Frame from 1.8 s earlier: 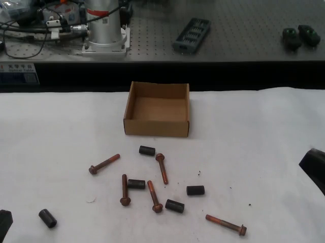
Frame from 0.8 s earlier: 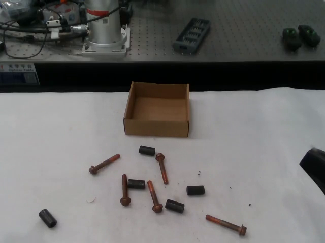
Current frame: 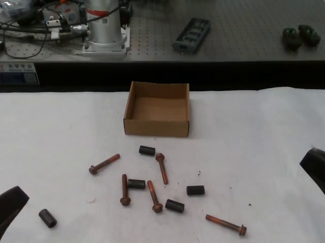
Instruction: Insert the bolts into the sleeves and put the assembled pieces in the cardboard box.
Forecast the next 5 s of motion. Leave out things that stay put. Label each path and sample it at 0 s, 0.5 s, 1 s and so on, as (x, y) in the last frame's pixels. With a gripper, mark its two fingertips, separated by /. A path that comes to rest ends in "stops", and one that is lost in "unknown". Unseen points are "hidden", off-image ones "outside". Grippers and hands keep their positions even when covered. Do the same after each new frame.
robot's left gripper: (18, 211)/(18, 211) (24, 215)/(24, 215) (28, 208)/(28, 208) (92, 156)/(92, 156) (162, 163)/(163, 162) (165, 170)/(175, 166) (156, 176)/(171, 171) (154, 182)/(170, 177) (155, 187)/(165, 185) (156, 186)/(160, 185) (155, 185)/(166, 184)
robot's right gripper: (311, 158)/(313, 158) (317, 151)/(318, 150) (282, 153)/(283, 153) (235, 163)/(237, 163) (273, 166)/(275, 167) (273, 171)/(274, 171) (273, 171)/(274, 171) (273, 171)/(274, 171) (269, 172)/(270, 172) stops

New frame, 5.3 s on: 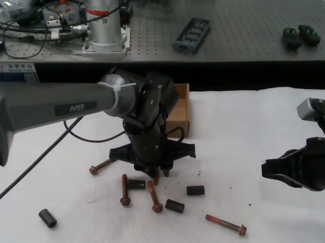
rusty bolt: (158, 169) (158, 169) (158, 169) (158, 169) (159, 169) (159, 169) (160, 165) (154, 111) (128, 131) (105, 114) (91, 102)
robot's left gripper: (153, 184)/(165, 183) (152, 177)/(164, 176) (150, 181)/(162, 180) (159, 175)/(171, 174) (151, 177)/(163, 178) (155, 172)/(166, 173) (156, 178)/(160, 178) (161, 117)/(165, 117) (124, 146)/(128, 145) (107, 122)/(110, 121) (85, 112)/(87, 110)
robot's right gripper: (268, 172)/(270, 172) (268, 172)/(270, 172) (268, 172)/(270, 172) (268, 169)/(269, 169) (269, 189)/(271, 189) (268, 187)/(270, 187) (256, 191)/(258, 191) (250, 157)/(251, 157) (191, 185)/(195, 182) (177, 194)/(186, 182) (172, 227)/(180, 214)

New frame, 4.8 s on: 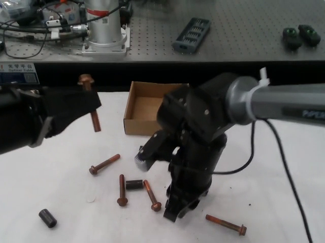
rusty bolt: (91, 102) (90, 102) (91, 102) (92, 103) (93, 100) (117, 90) (143, 90) (156, 97) (157, 101) (156, 126) (155, 130)
black sleeve: hidden hidden hidden hidden hidden (179, 149) (178, 149) (174, 148) (174, 152) (177, 164) (173, 168)
robot's left gripper: (86, 113)/(88, 111) (90, 116)/(92, 114) (90, 116)/(92, 115) (90, 116)/(92, 115) (89, 115)/(92, 113) (113, 105)/(115, 103) (146, 104)/(148, 102) (156, 111)/(157, 110) (156, 113)/(157, 112) (159, 126)/(161, 126) (153, 143)/(155, 142)
robot's right gripper: (176, 216)/(184, 204) (172, 227)/(179, 214) (166, 219)/(177, 208) (173, 211)/(179, 206) (180, 210)/(185, 206) (178, 153)/(181, 150) (178, 158)/(181, 156) (172, 157)/(173, 154) (172, 158)/(172, 155) (176, 173)/(177, 170) (176, 183)/(178, 180)

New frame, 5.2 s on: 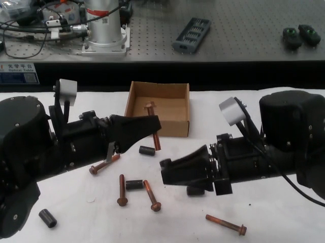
rusty bolt: (153, 125) (159, 119) (161, 121) (161, 126) (161, 130) (163, 132) (165, 132) (165, 129) (165, 121) (166, 104) (167, 87)
black sleeve: (167, 167) (167, 160) (166, 158) (166, 158) (166, 157) (167, 152) (168, 147) (167, 144) (167, 132) (167, 108) (167, 83)
robot's left gripper: (153, 139)/(155, 138) (159, 133)/(161, 131) (160, 134)/(162, 133) (160, 138)/(161, 137) (160, 142)/(162, 140) (164, 147)/(165, 146) (164, 148)/(166, 148) (164, 144)/(166, 144) (161, 142)/(167, 145) (117, 119)/(124, 120) (101, 133)/(103, 134)
robot's right gripper: (167, 179)/(168, 176) (165, 169)/(167, 166) (165, 166)/(167, 164) (165, 166)/(167, 164) (165, 165)/(167, 163) (166, 155)/(168, 153) (166, 149)/(167, 147) (166, 146)/(167, 144) (166, 143)/(167, 142) (185, 99)/(187, 99) (167, 82)/(170, 84)

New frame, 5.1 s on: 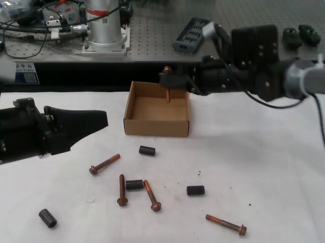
rusty bolt: (168, 84) (167, 93) (162, 108) (149, 115) (137, 116) stops
black sleeve: (167, 78) (167, 89) (162, 105) (148, 112) (136, 114) stops
robot's left gripper: (101, 132)/(101, 132) (91, 158)/(91, 158) (91, 159)/(91, 159) (91, 159)/(91, 159) (96, 162)/(96, 162) (96, 162)/(96, 162) (94, 162)/(98, 162) (94, 167)/(97, 167) (70, 137)/(72, 136) (40, 109)/(42, 110) (37, 116)/(39, 116)
robot's right gripper: (166, 81)/(169, 83) (167, 93)/(171, 95) (168, 104)/(172, 106) (162, 85)/(174, 90) (176, 90)/(180, 91) (210, 135)/(214, 136) (220, 186)/(224, 186) (204, 186)/(207, 186) (172, 174)/(184, 174) (150, 181)/(161, 178) (151, 205)/(162, 200)

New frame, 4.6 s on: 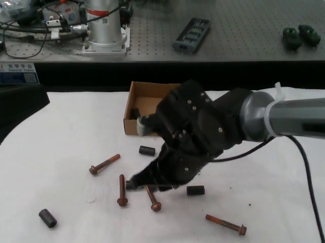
rusty bolt: (152, 196) (152, 196) (154, 196) (160, 200) (145, 216) hidden hidden hidden hidden (143, 242) hidden
robot's left gripper: (37, 109)/(40, 110) (37, 116)/(39, 116) (37, 116)/(39, 116) (37, 116)/(39, 116) (30, 134)/(34, 135) (24, 167)/(29, 171) (21, 191)/(25, 196) (56, 206)/(65, 228) (105, 234)/outside (118, 222)/(132, 236) outside
robot's right gripper: (152, 187)/(162, 184) (151, 206)/(162, 201) (158, 208)/(168, 203) (168, 215)/(173, 211) (157, 223)/(161, 217) outside outside (160, 230)/(169, 218) (175, 158)/(187, 153) (204, 134)/(215, 135) (218, 146)/(230, 146)

